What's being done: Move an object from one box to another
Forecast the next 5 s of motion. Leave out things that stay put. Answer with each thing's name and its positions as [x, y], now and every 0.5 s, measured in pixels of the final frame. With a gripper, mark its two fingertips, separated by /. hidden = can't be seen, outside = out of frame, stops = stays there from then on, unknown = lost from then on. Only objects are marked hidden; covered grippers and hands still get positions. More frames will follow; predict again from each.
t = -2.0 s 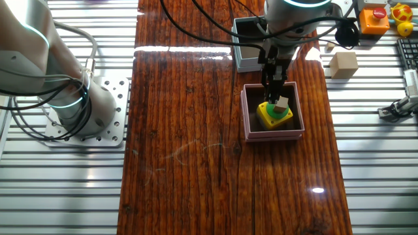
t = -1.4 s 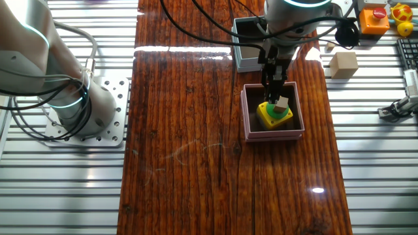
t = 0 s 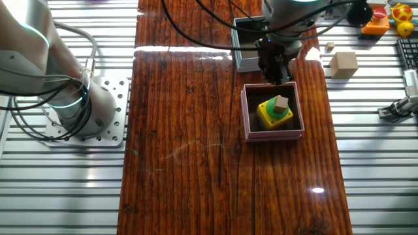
small wooden cube: [281, 104] [281, 104] [281, 104] [281, 104] [281, 104] [281, 104] [280, 104] [280, 104] [280, 100] [280, 95] [280, 88]
gripper: [267, 81]/[268, 84] [268, 85]/[268, 85] [270, 90]/[272, 93] [274, 95]/[287, 108] [275, 98]/[293, 114] [275, 98]/[292, 112] [274, 99]/[291, 113] [274, 98]/[291, 112] [276, 99]/[289, 111] [278, 96]/[287, 106] [278, 77]/[284, 88]

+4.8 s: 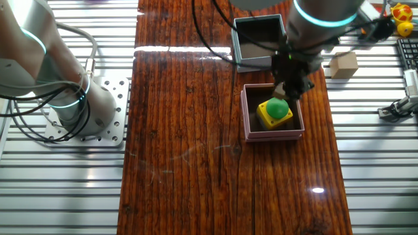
small wooden cube: [280, 92] [279, 83] [277, 74] [277, 73] [274, 58] [270, 46] [267, 49] [266, 55] [266, 59] stops
gripper: [278, 86]/[286, 97] [278, 69]/[282, 80] [277, 68]/[282, 79] [277, 68]/[282, 79] [275, 54]/[280, 65] [270, 42]/[273, 52] [268, 46]/[271, 56] [267, 48]/[271, 58] [267, 43]/[272, 53] [272, 51]/[279, 62] [275, 75]/[283, 87]

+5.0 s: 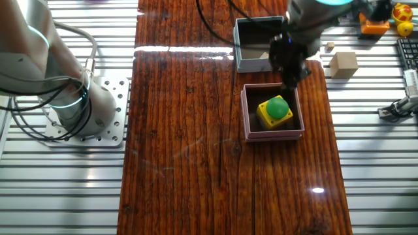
yellow switch with green button: [274, 114] [274, 114] [274, 114] [274, 114] [274, 114] [274, 114] [274, 114] [274, 114] [274, 112] [274, 109] [275, 92]
gripper: [276, 81]/[284, 93] [277, 90]/[288, 107] [276, 95]/[289, 113] [275, 100]/[288, 117] [275, 102]/[288, 119] [275, 102]/[287, 119] [273, 99]/[290, 122] [273, 100]/[290, 122] [275, 103]/[287, 120] [276, 94]/[288, 111] [277, 66]/[288, 83]

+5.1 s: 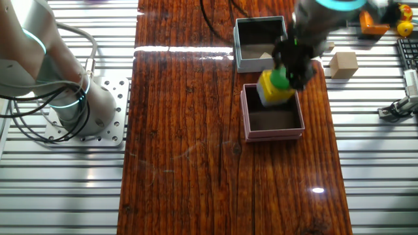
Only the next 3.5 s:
yellow switch with green button: [276, 87] [274, 60] [271, 46] [267, 40] [266, 40] [266, 45] stops
gripper: [277, 68]/[288, 85] [275, 45]/[285, 62] [273, 30]/[279, 46] [269, 23]/[274, 39] [269, 25]/[275, 41] [269, 32]/[274, 48] [268, 34]/[275, 50] [266, 27]/[274, 45]

